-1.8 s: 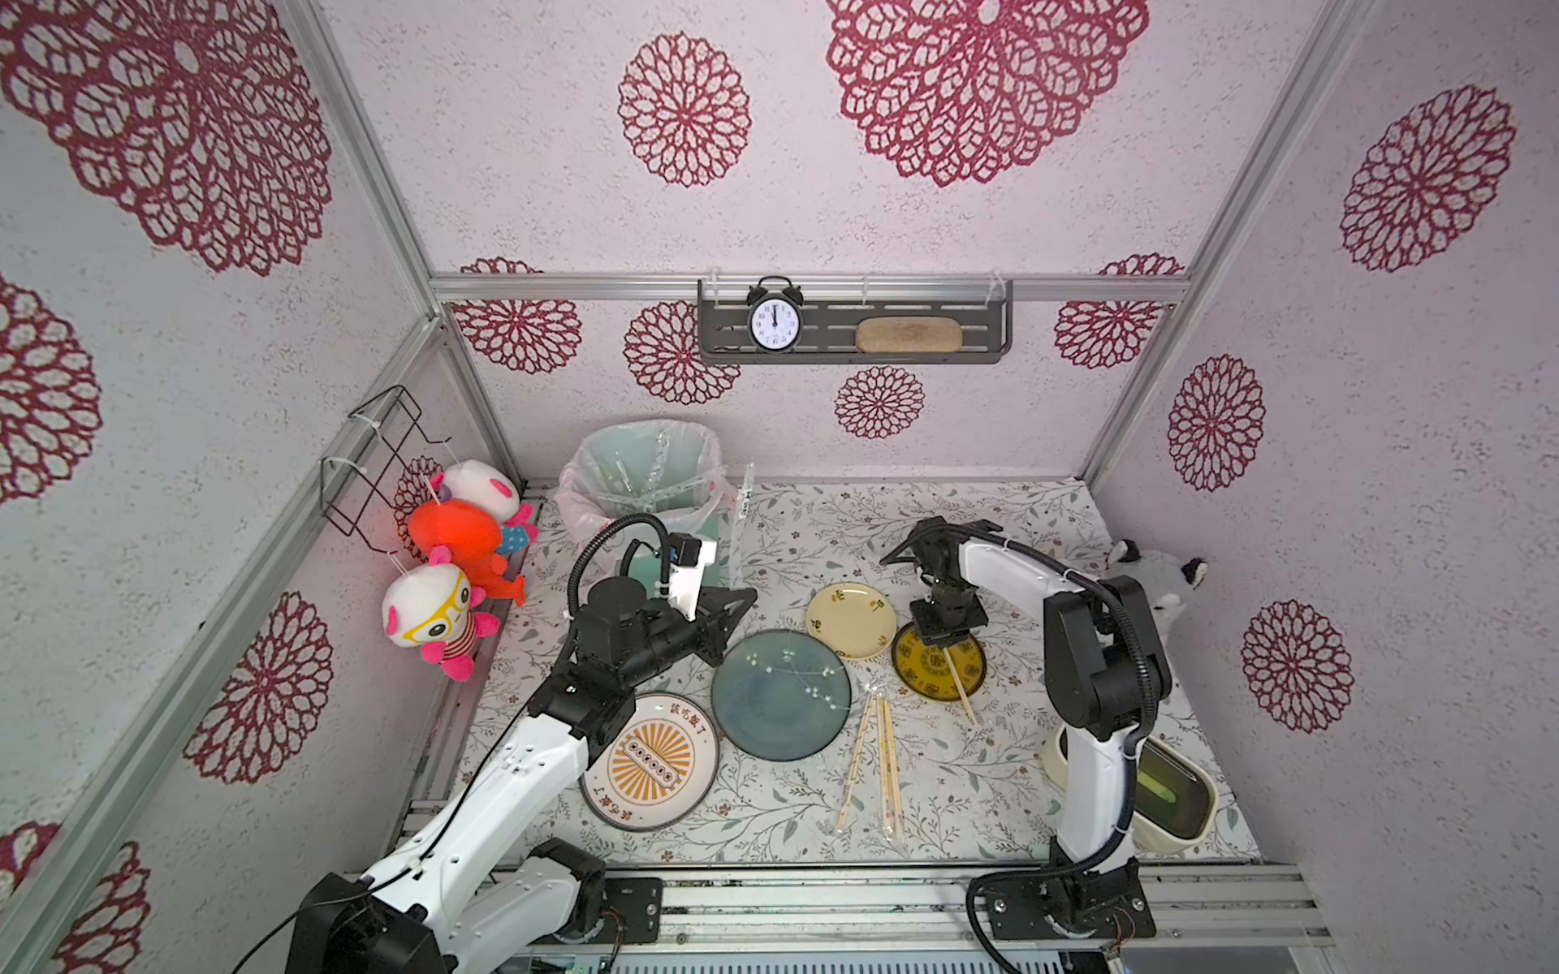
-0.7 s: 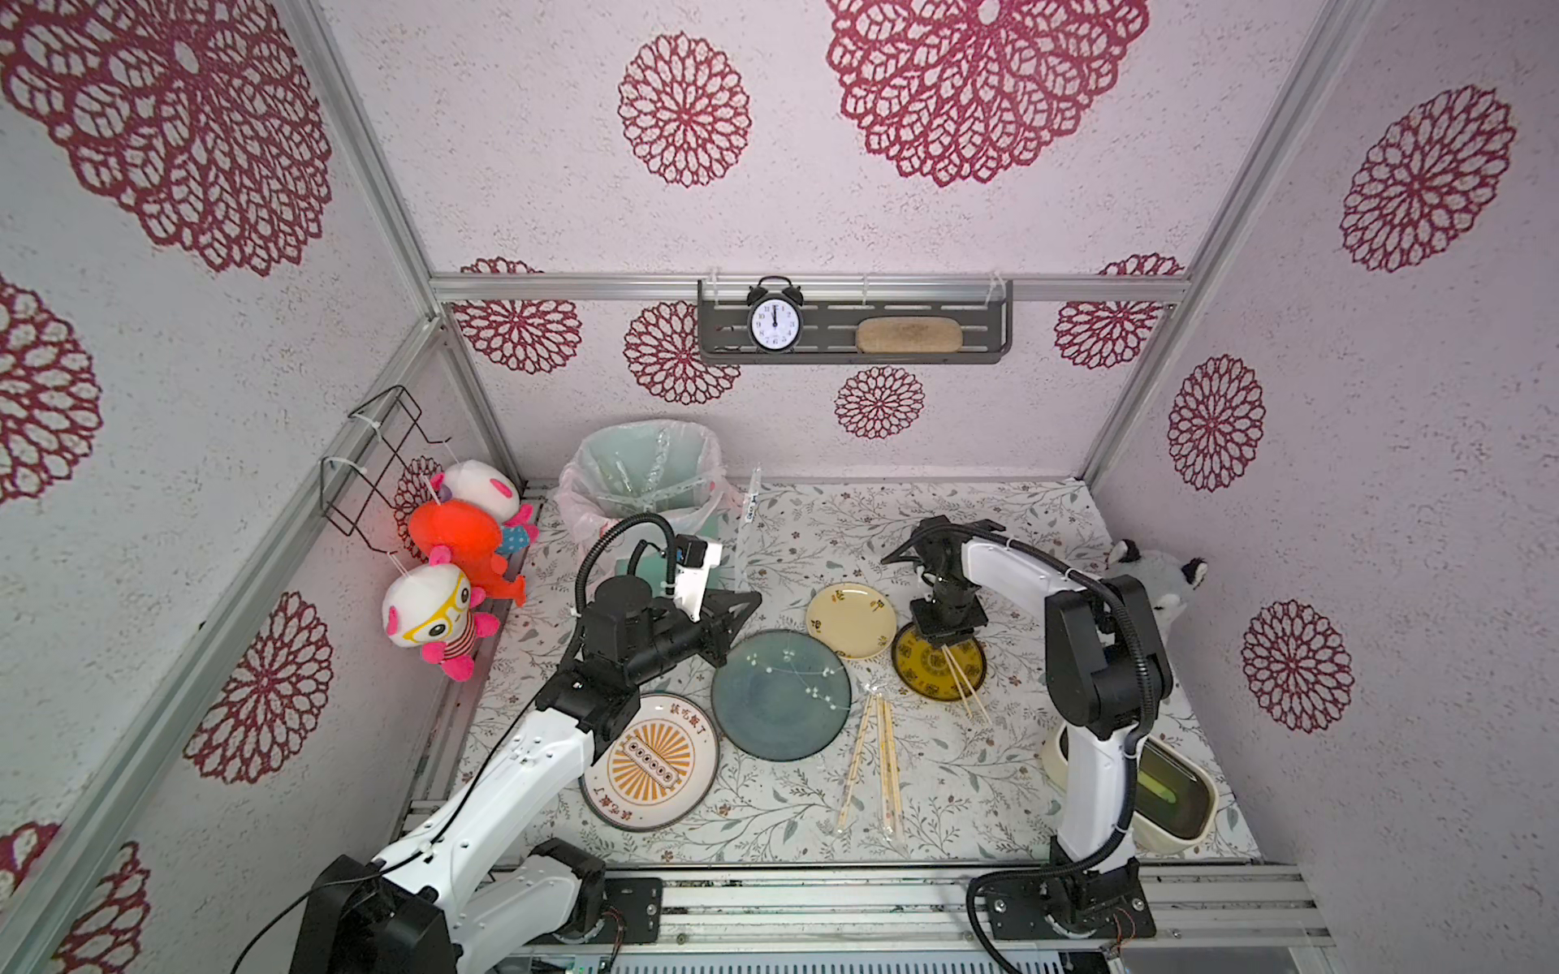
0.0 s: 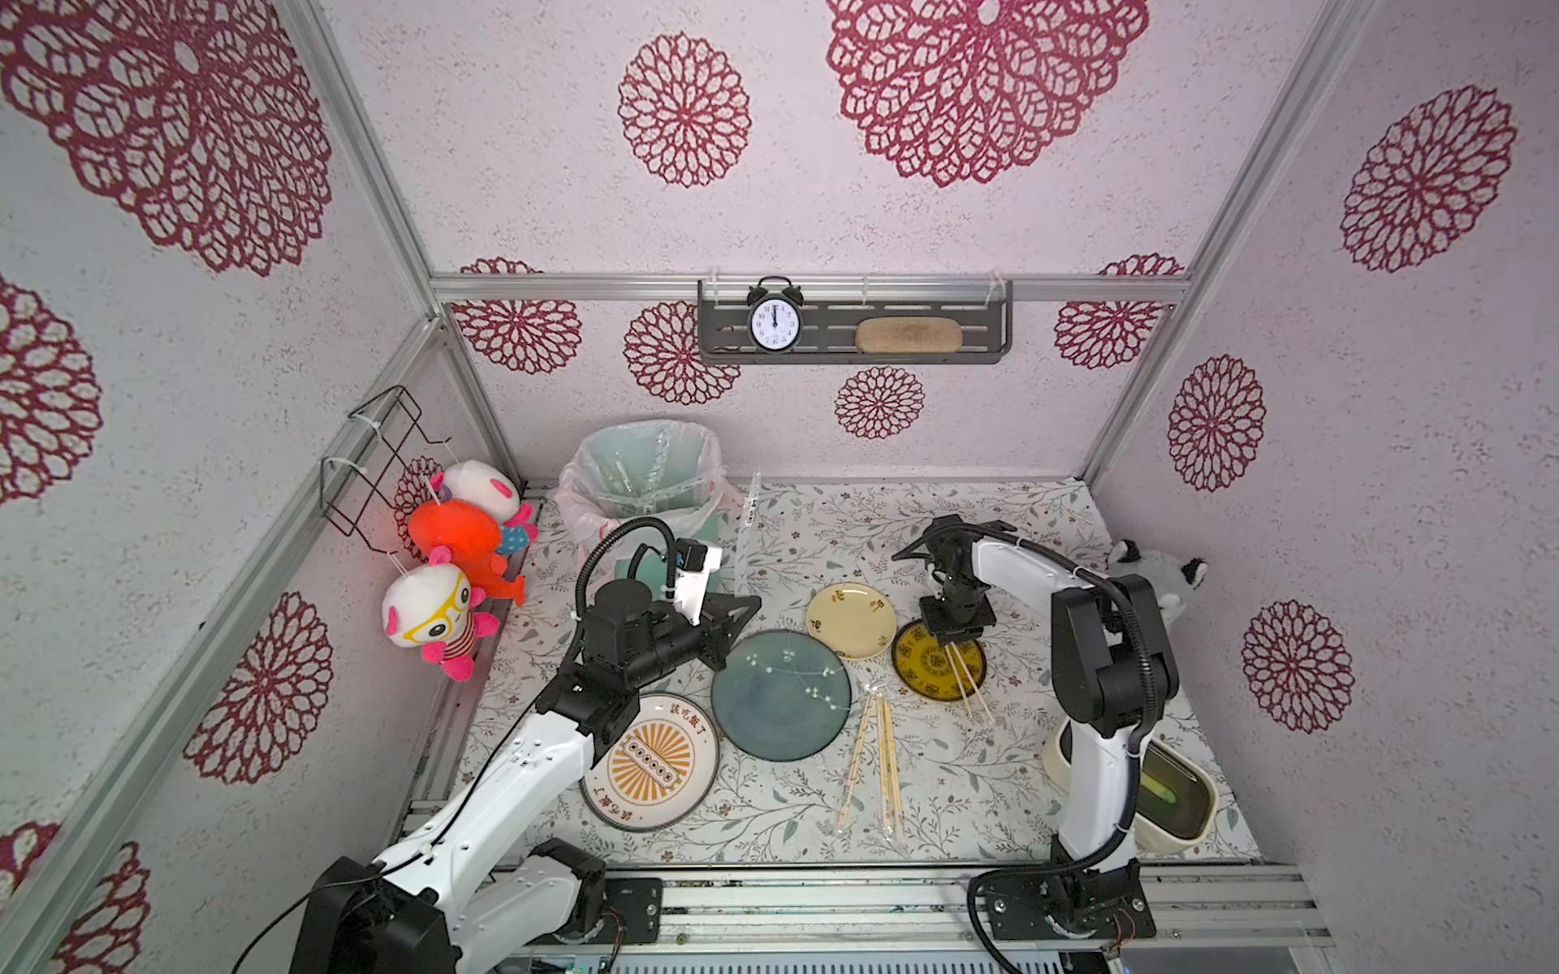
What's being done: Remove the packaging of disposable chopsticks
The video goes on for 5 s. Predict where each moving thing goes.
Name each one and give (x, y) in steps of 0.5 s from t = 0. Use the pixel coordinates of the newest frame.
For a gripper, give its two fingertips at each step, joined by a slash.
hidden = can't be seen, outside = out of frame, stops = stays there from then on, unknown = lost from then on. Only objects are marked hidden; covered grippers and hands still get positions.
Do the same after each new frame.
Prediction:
clear plastic wrapper: (745, 533) (745, 533) (727, 513) (633, 421) (648, 458) stops
robot's left gripper: (758, 602)/(759, 602) (758, 602)/(760, 603) (756, 595)/(757, 596) (658, 459)/(659, 459) (632, 459)/(634, 459) (613, 464)/(676, 462) (622, 476)/(639, 476) (587, 438)/(635, 434) (639, 475)/(641, 475) (606, 459)/(660, 455) (610, 467)/(657, 463)
robot's right gripper: (942, 643)/(955, 640) (942, 643)/(953, 641) (935, 638)/(961, 634) (926, 585)/(982, 584) (909, 595)/(961, 598) (904, 595)/(954, 596) (902, 603)/(951, 604) stops

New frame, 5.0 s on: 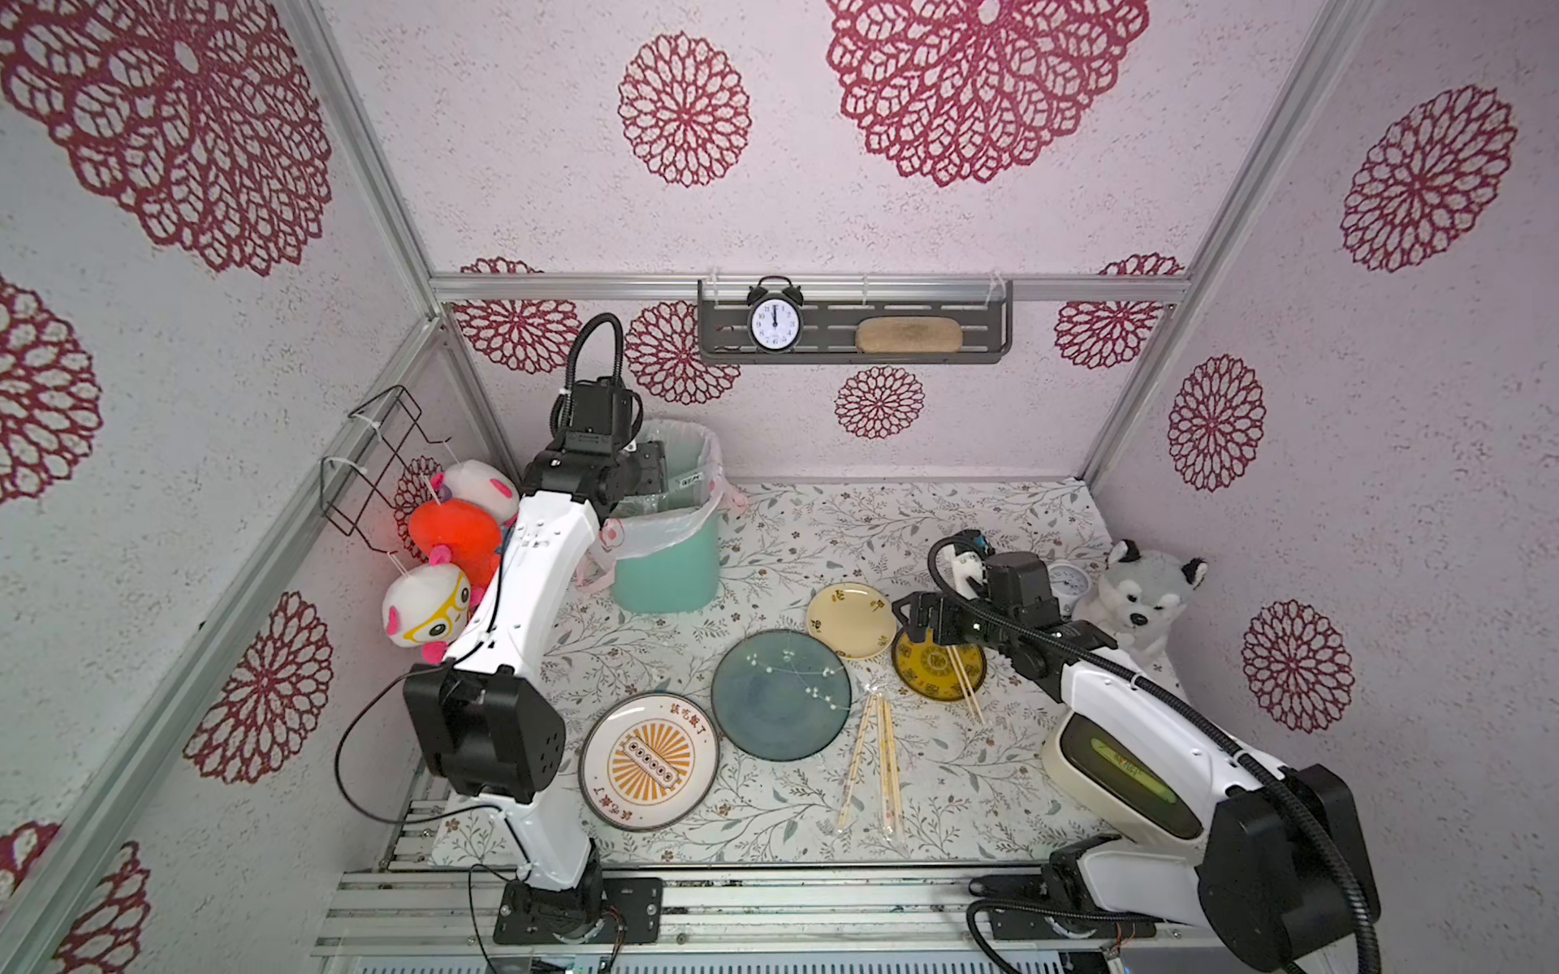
robot's left gripper: (610, 467)/(657, 463) (667, 524)/(725, 527) (775, 637)/(816, 664) (787, 659)/(825, 685) stops
robot's right gripper: (894, 607)/(944, 604) (878, 658)/(930, 653) (878, 731)/(930, 723) (887, 743)/(907, 740) (889, 744)/(903, 742) (893, 744)/(906, 742) (896, 747)/(906, 746) (891, 739)/(903, 738) (897, 736)/(902, 736) (901, 728)/(904, 728) (896, 707)/(898, 707)

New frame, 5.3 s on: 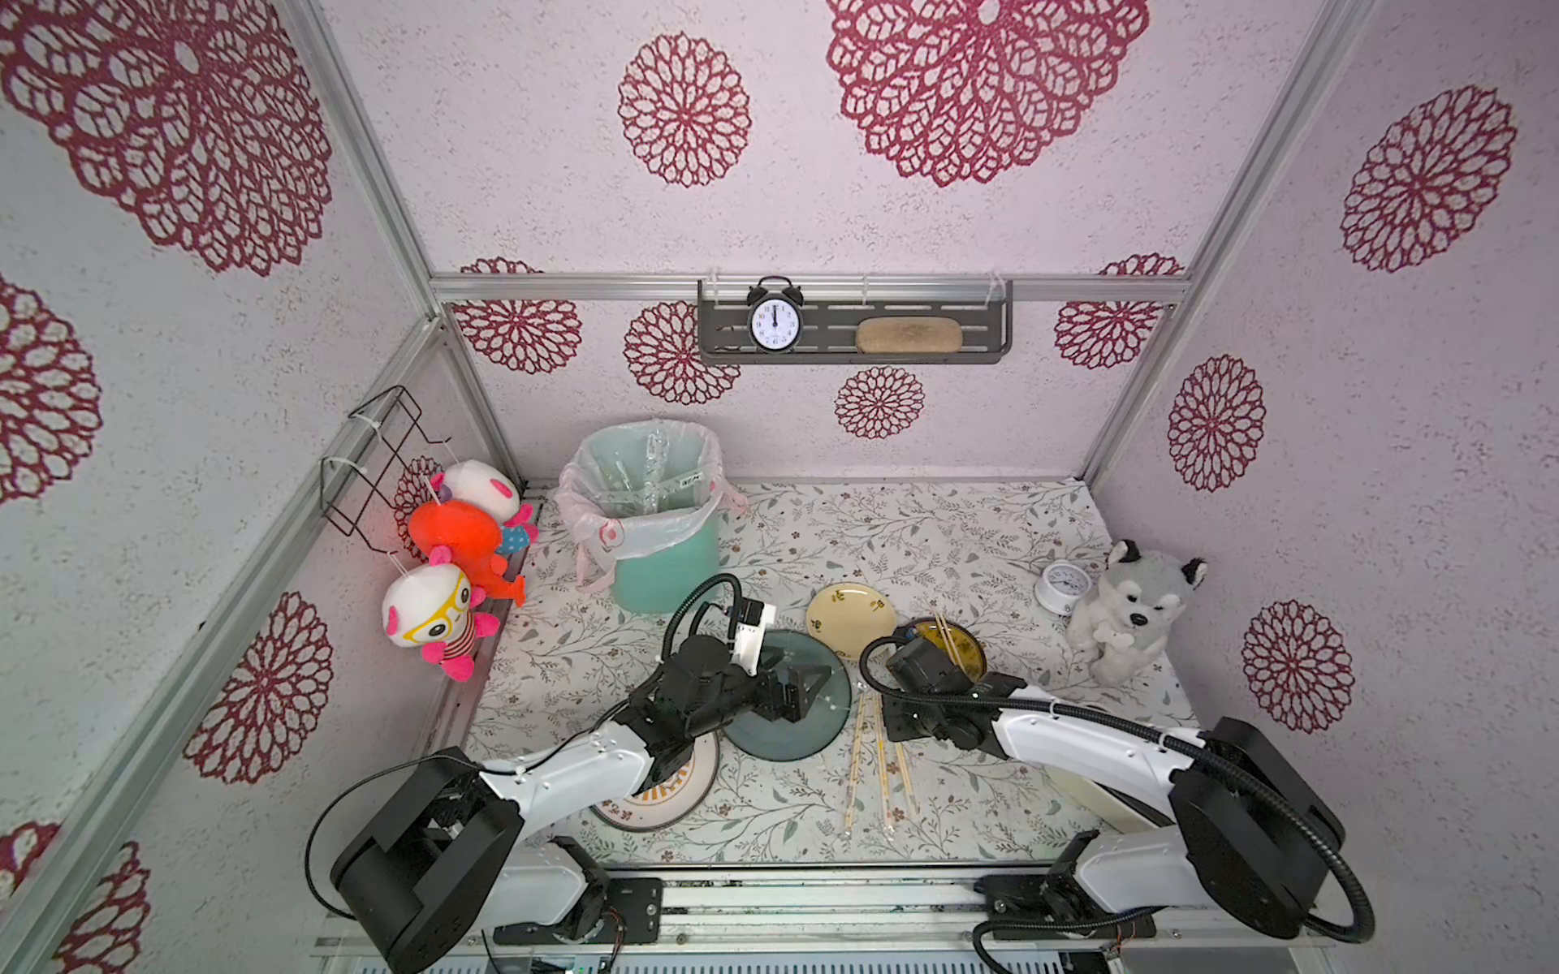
wrapped wooden chopstick pair: (901, 757) (904, 762) (904, 762) (908, 758) (905, 746) (872, 702) (849, 680) (845, 678) (845, 676) (836, 660) (837, 657)
robot's left gripper: (785, 655)/(830, 673) (787, 653)/(831, 673) (788, 656)/(832, 675) (788, 656)/(832, 676) (788, 641)/(833, 665) (788, 610)/(828, 646) (823, 604)/(848, 635) (844, 625)/(849, 634) (843, 615)/(845, 617) stops
robot's right gripper: (888, 712)/(903, 710) (894, 724)/(903, 722) (890, 728)/(900, 726) (889, 717)/(892, 717) (891, 690)/(892, 690) (857, 663)/(858, 662) (834, 657)/(836, 655) (836, 658)/(838, 656) (827, 680)/(835, 662) (841, 701)/(845, 690) (839, 702)/(839, 700)

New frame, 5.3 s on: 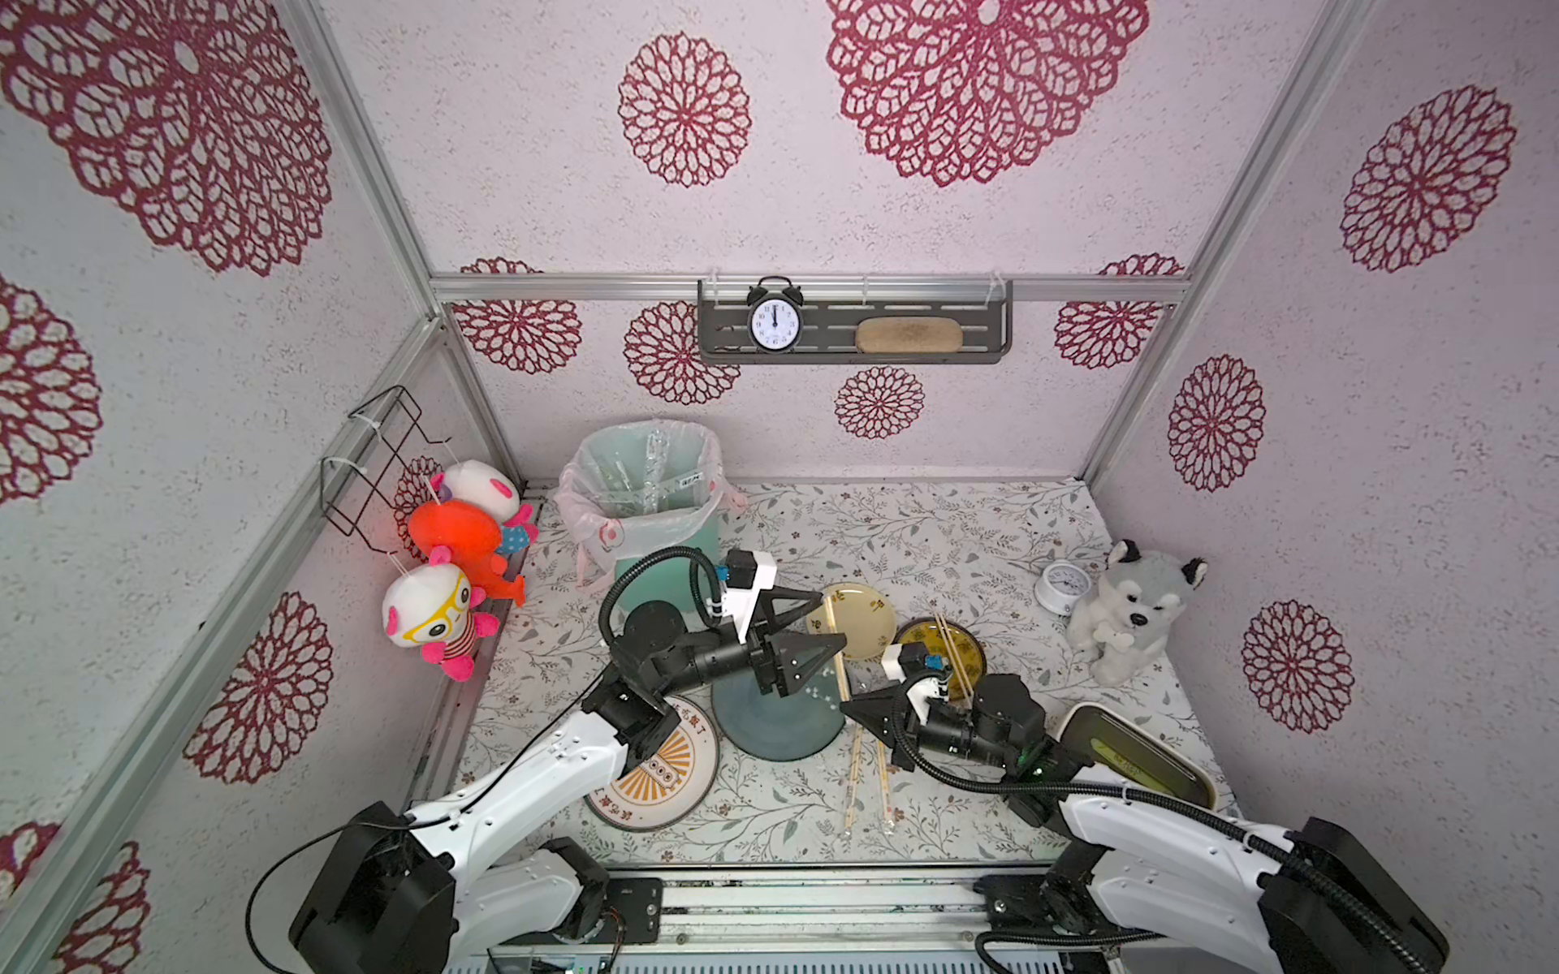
robot's left gripper: (821, 597)/(842, 637) (837, 606)/(843, 621) (852, 607)/(854, 611) (859, 623)/(860, 626) (863, 675)/(864, 677) (841, 625)/(860, 664) (858, 591)/(870, 614) (864, 627)/(869, 638) (859, 648)/(870, 673) (865, 583)/(875, 607) (874, 606)/(875, 609)

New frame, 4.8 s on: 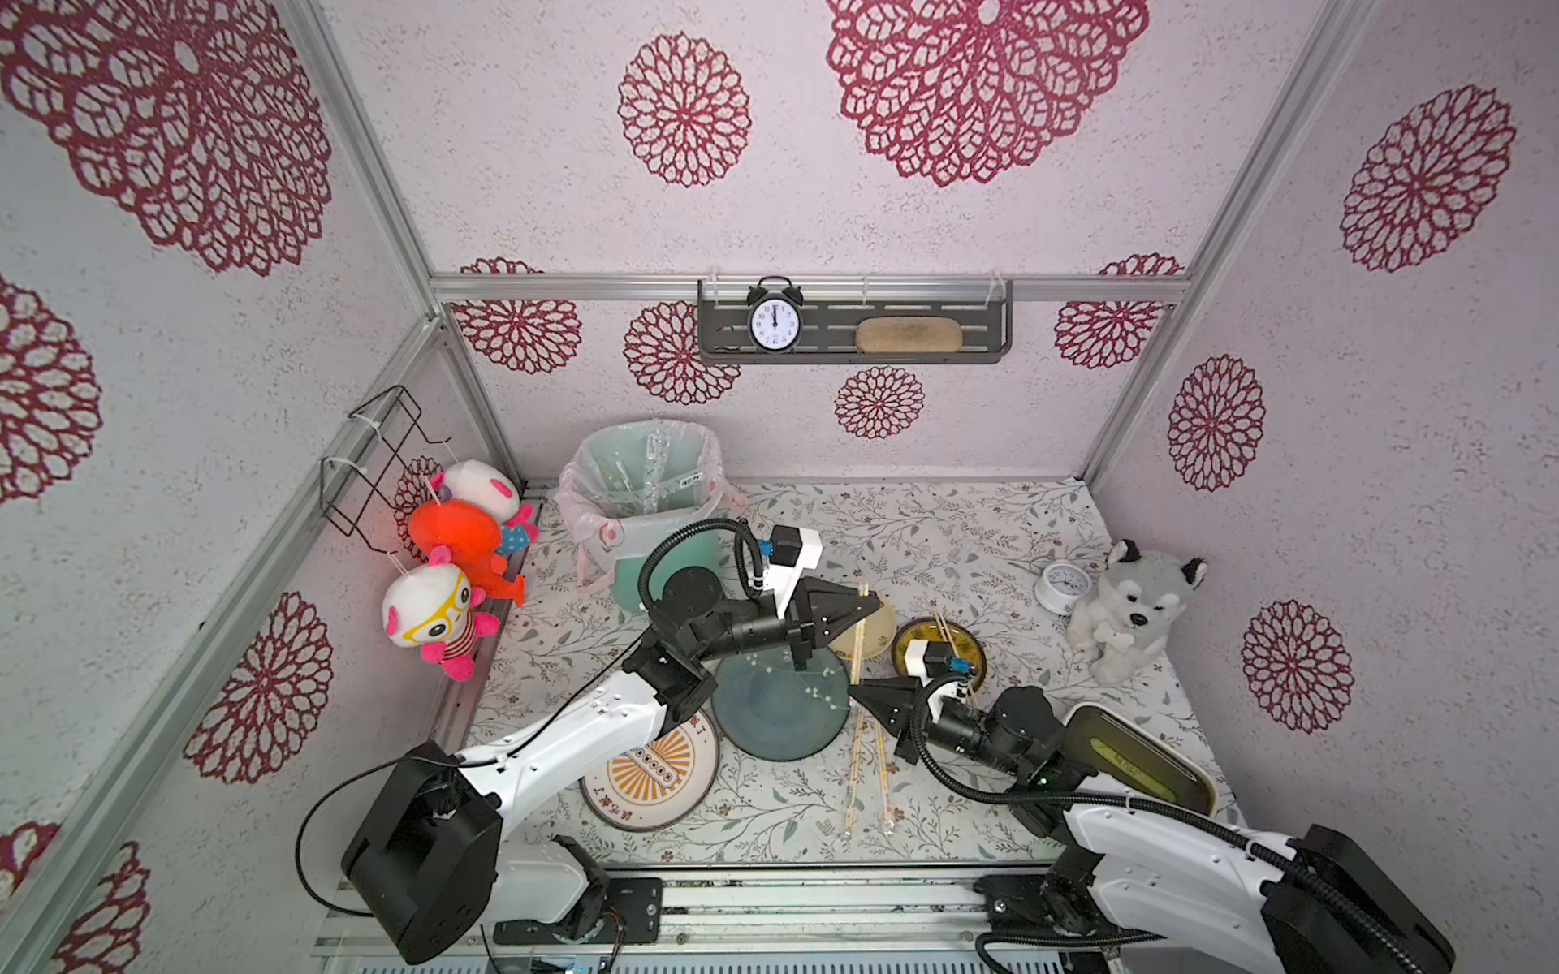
wrapped wooden chopstick pair: (857, 643) (855, 671) (859, 678) (864, 661) (872, 650) (873, 651) (869, 657) (866, 666) (870, 657) stops
robot's left gripper: (874, 597)/(875, 600) (868, 645)/(869, 648) (873, 651)/(875, 656) (878, 684)/(879, 687) (863, 614)/(881, 661) (882, 586)/(892, 612) (887, 627)/(889, 632) (873, 664)/(875, 670) (877, 687)/(878, 693) (878, 684)/(879, 688) (881, 675)/(882, 679)
robot's right gripper: (848, 689)/(848, 687) (847, 723)/(848, 721) (851, 728)/(852, 726) (852, 711)/(853, 709) (856, 685)/(857, 683) (857, 690)/(858, 688) (854, 700)/(855, 698) (850, 705)/(851, 703) (861, 702)/(862, 701) (861, 701)/(861, 699) (854, 713)/(868, 680)

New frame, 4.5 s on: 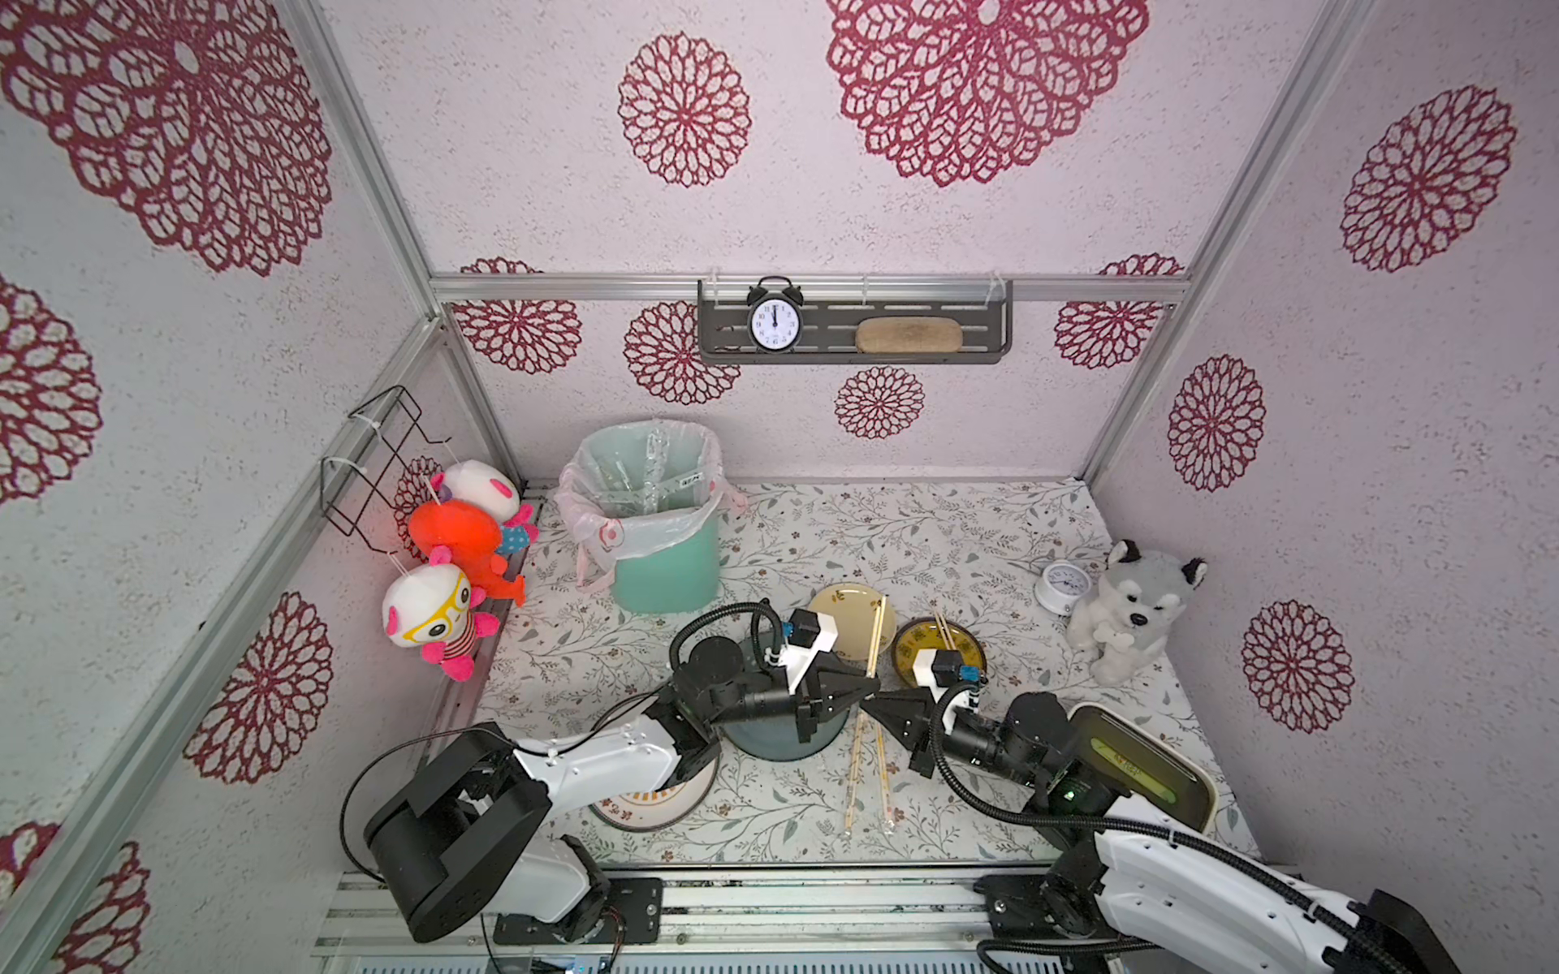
robot's left gripper: (878, 684)/(879, 688) (881, 675)/(882, 679) (868, 682)/(870, 685) (864, 683)/(866, 687) (865, 689)/(867, 693) (864, 691)/(869, 703) (857, 701)/(867, 726) (856, 704)/(866, 731) (861, 702)/(870, 725) (867, 712)/(868, 715) (856, 716)/(856, 719)
robot's right gripper: (861, 701)/(861, 699) (854, 713)/(868, 680) (869, 674)/(888, 641) (857, 652)/(868, 638) (856, 648)/(856, 647) (858, 653)/(859, 652) (874, 639)/(875, 637) (881, 638)/(882, 636) stops

